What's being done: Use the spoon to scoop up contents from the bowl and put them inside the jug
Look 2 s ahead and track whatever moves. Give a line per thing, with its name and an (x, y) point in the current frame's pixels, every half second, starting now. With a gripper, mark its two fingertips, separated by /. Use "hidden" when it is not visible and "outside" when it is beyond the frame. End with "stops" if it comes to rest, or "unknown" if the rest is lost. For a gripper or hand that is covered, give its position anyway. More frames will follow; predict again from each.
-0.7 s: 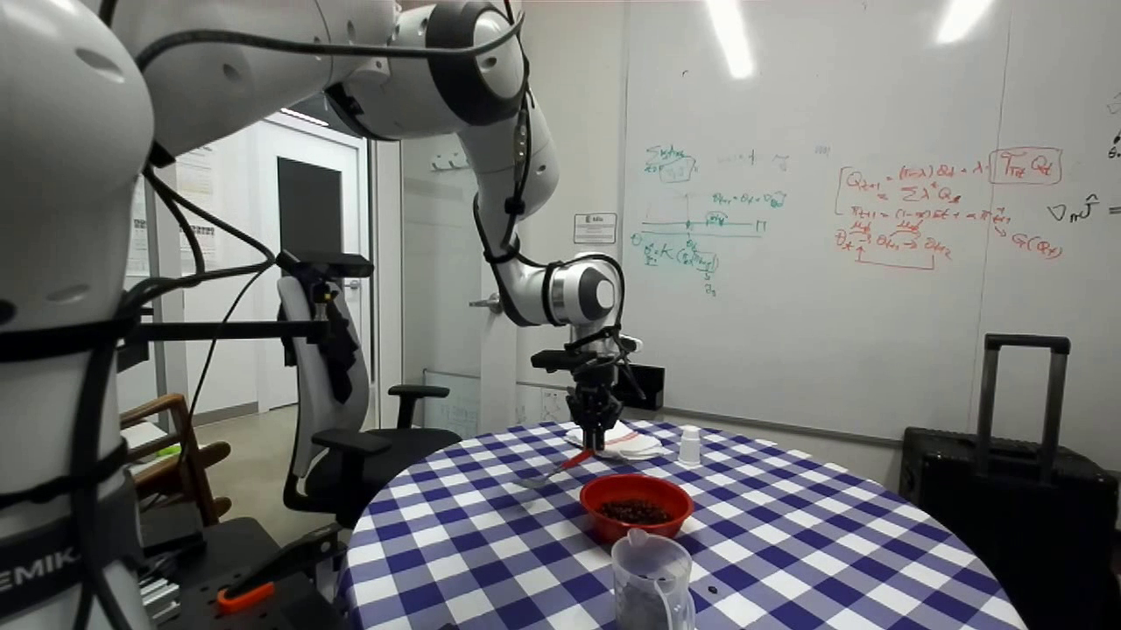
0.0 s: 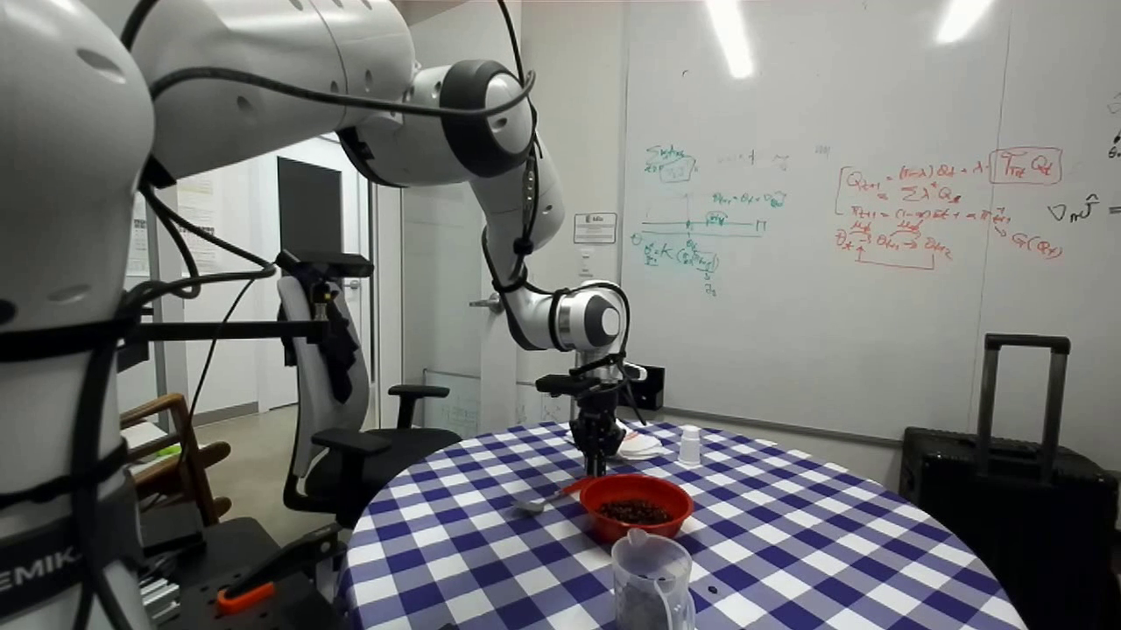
gripper: (599, 478)/(593, 476) (604, 481)/(594, 478) (617, 470)/(590, 461) (616, 431)/(578, 417) (581, 419)/(535, 405)

